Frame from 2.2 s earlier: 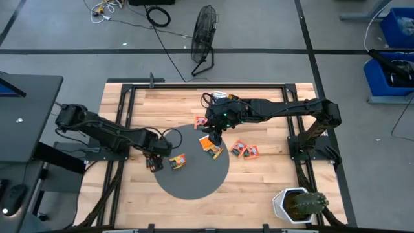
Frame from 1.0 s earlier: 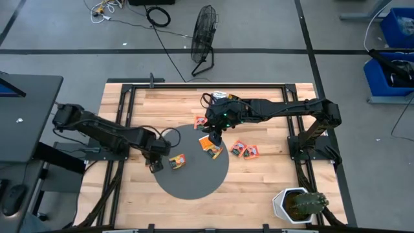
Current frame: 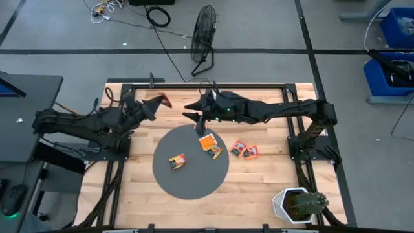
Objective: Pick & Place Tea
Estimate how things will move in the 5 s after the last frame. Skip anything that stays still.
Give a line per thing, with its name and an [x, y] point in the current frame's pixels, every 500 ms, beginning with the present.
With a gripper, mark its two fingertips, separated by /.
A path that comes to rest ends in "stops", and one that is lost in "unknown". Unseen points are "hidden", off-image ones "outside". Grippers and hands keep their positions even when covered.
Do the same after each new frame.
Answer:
red tea packet: [165, 100] [169, 92] [171, 91] [173, 92] [188, 92] [228, 97] [236, 111] [226, 122] [221, 127] stops
robot's left gripper: [163, 96]/[163, 96] [168, 89]/[168, 89] [170, 89]/[170, 89] [171, 89]/[171, 89] [165, 87]/[165, 87] [169, 97]/[170, 97] [172, 101]/[172, 102] [181, 110]/[183, 115] [203, 117]/[206, 124] [212, 121]/[214, 130] [212, 125]/[212, 126]
robot's right gripper: [182, 114]/[184, 107] [174, 105]/[178, 97] [175, 99]/[179, 94] [177, 97]/[177, 97] [192, 94]/[192, 94] [238, 98]/[238, 98] [242, 110]/[242, 110] [225, 123]/[225, 123] [223, 128]/[223, 128] stops

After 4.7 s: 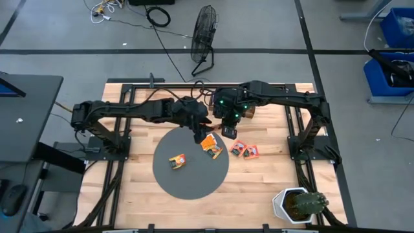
red tea packet: [219, 127] [219, 123] [217, 119] [213, 115] [210, 111] [209, 107] [210, 106] [216, 105] [238, 100] [245, 104] [246, 105]
robot's left gripper: [211, 123]/[213, 129] [213, 124]/[214, 124] [213, 118]/[213, 118] [207, 110]/[207, 110] [206, 109]/[206, 110] [206, 107]/[206, 107] [206, 107]/[206, 107] [206, 106]/[206, 107] [200, 109]/[200, 112] [197, 119]/[197, 122] [197, 126]/[197, 128]
robot's right gripper: [222, 128]/[222, 128] [223, 126]/[224, 124] [231, 106]/[234, 97] [215, 104]/[217, 96] [213, 110]/[213, 104] [215, 110]/[215, 103] [214, 108]/[214, 106] [220, 104]/[220, 104] [244, 95]/[244, 95] [248, 105]/[248, 105] [251, 100]/[251, 100]

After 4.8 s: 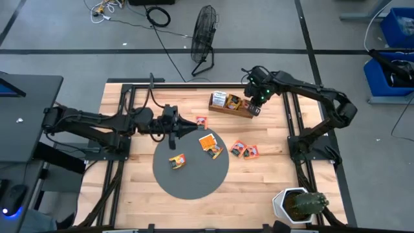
robot's left gripper: [197, 125]/[197, 127] [197, 126]/[197, 128] [197, 126]/[197, 128] [197, 126]/[197, 128] [197, 127]/[197, 129] [187, 142]/[188, 144] [162, 151]/[169, 152] [162, 165]/[172, 165] [170, 168]/[180, 165] stops
robot's right gripper: [252, 104]/[252, 104] [251, 103]/[251, 103] [249, 102]/[249, 102] [250, 102]/[251, 99] [248, 96]/[250, 92] [237, 99]/[239, 95] [221, 117]/[222, 113] [219, 124]/[220, 120] stops

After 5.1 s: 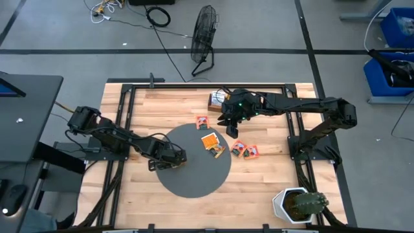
yellow tea packet: [178, 162] [181, 163] [183, 165] [188, 161] [193, 153] [194, 141] [194, 141] [193, 144] stops
robot's left gripper: [171, 166]/[177, 164] [173, 165]/[174, 165] [173, 168]/[174, 168] [179, 162]/[179, 162] [183, 151]/[183, 151] [188, 138]/[188, 138] [187, 134]/[187, 134] [178, 136]/[180, 137] [177, 145]/[185, 145] [180, 145]/[188, 144] [183, 147]/[191, 146]
robot's right gripper: [218, 124]/[218, 120] [217, 124]/[217, 119] [216, 123]/[216, 119] [213, 130]/[213, 124] [205, 141]/[205, 133] [199, 135]/[199, 128] [196, 133]/[197, 126] [203, 135]/[204, 127] stops

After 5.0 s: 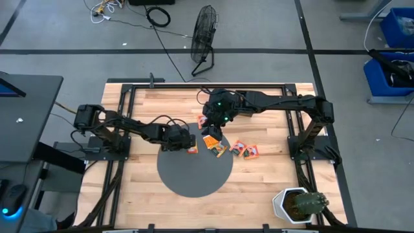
yellow tea packet: [192, 146] [193, 146] [194, 148] [194, 148] [193, 148] [193, 148] [193, 148] [195, 149] [196, 150] [201, 147] [207, 141]
robot's left gripper: [183, 147]/[191, 146] [183, 147]/[189, 146] [187, 148]/[190, 148] [186, 147]/[191, 146] [186, 144]/[190, 143] [186, 145]/[190, 144] [187, 143]/[191, 143] [188, 146]/[192, 146] [189, 146]/[189, 146] [197, 142]/[197, 142] [206, 133]/[206, 133]

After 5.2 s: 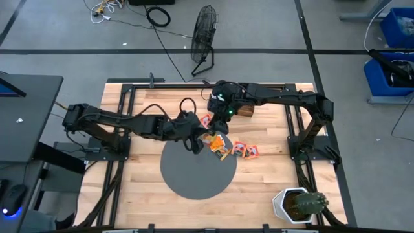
yellow tea packet: [208, 138] [205, 139] [205, 139] [206, 139] [214, 128] [227, 109] [231, 104] stops
robot's left gripper: [206, 131]/[206, 131] [204, 131]/[204, 131] [205, 131]/[205, 131] [205, 130]/[205, 130] [206, 129]/[206, 129] [194, 122]/[195, 125] [194, 121]/[195, 124] [194, 121]/[195, 124] [193, 121]/[195, 124] [194, 121]/[195, 124] [190, 122]/[192, 124]
robot's right gripper: [209, 132]/[210, 125] [211, 137]/[211, 132] [210, 136]/[210, 131] [210, 134]/[210, 132] [212, 132]/[212, 132] [230, 110]/[230, 110] [236, 98]/[236, 98] [235, 100]/[235, 100] [233, 101]/[233, 101] [233, 101]/[234, 100] [233, 104]/[236, 98]

